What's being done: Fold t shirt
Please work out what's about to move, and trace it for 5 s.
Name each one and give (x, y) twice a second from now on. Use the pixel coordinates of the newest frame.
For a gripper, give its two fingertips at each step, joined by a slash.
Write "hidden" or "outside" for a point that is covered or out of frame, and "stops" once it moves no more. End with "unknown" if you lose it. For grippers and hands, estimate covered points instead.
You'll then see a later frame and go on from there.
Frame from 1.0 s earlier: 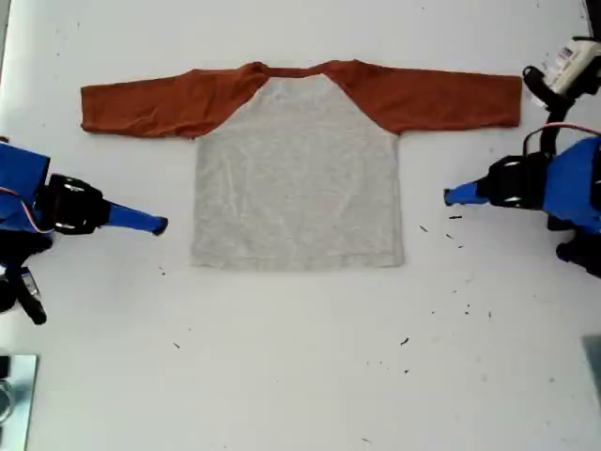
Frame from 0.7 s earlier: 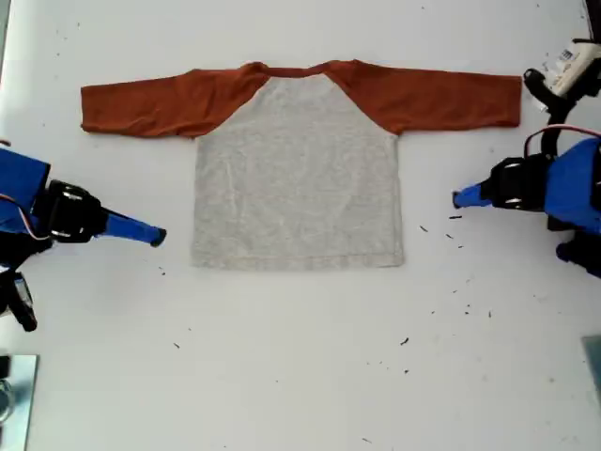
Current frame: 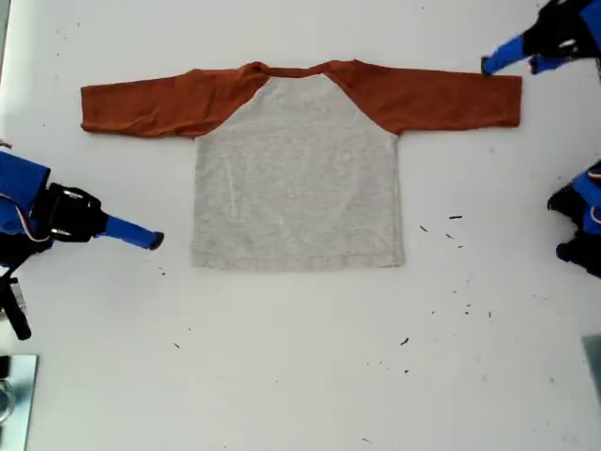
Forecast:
gray shirt with rust sleeves: (300, 156) (300, 156) (307, 155) (307, 154) (284, 166) stops
robot's left gripper: (154, 246)/(156, 246) (153, 244)/(153, 244) (155, 240)/(155, 240) (154, 240)/(155, 240) (153, 244)/(153, 244) (155, 240)/(156, 240) (157, 234)/(157, 234) (125, 184)/(126, 184) (113, 115)/(136, 99) (103, 136)/(127, 116) (115, 127)/(116, 125)
robot's right gripper: (535, 64)/(499, 63) (540, 91)/(498, 88) (517, 90)/(511, 90) (497, 60)/(492, 60) (289, 166)/(281, 169) (342, 179)/(312, 193) (457, 200)/(452, 201) (451, 199)/(447, 200) (452, 198)/(448, 199) (458, 196)/(454, 197) (459, 199)/(455, 200)

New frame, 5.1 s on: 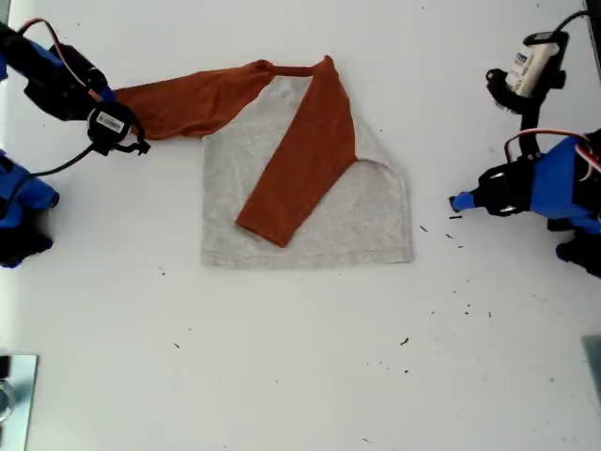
gray shirt with rust sleeves: (279, 165) (297, 172) (301, 174) (301, 175) (301, 175) (301, 175) (301, 175) (304, 179) (303, 223) (303, 231) (304, 190)
robot's left gripper: (120, 113)/(120, 112) (227, 140)/(229, 140) (301, 156)/(329, 157) (189, 203)/(191, 203) (146, 226)/(146, 226) (186, 241)/(218, 239) (200, 251)/(226, 250) (222, 252)/(223, 252) (203, 321)/(204, 322) (215, 192)/(219, 192) (174, 137)/(186, 126)
robot's right gripper: (459, 199)/(456, 200) (459, 200)/(455, 200) (460, 200)/(456, 201) (460, 201)/(457, 202) (460, 199)/(456, 200) (425, 198)/(389, 208) (414, 225)/(384, 232) (397, 233)/(393, 234) (425, 288)/(421, 291) (376, 169)/(366, 170) (451, 126)/(414, 109)

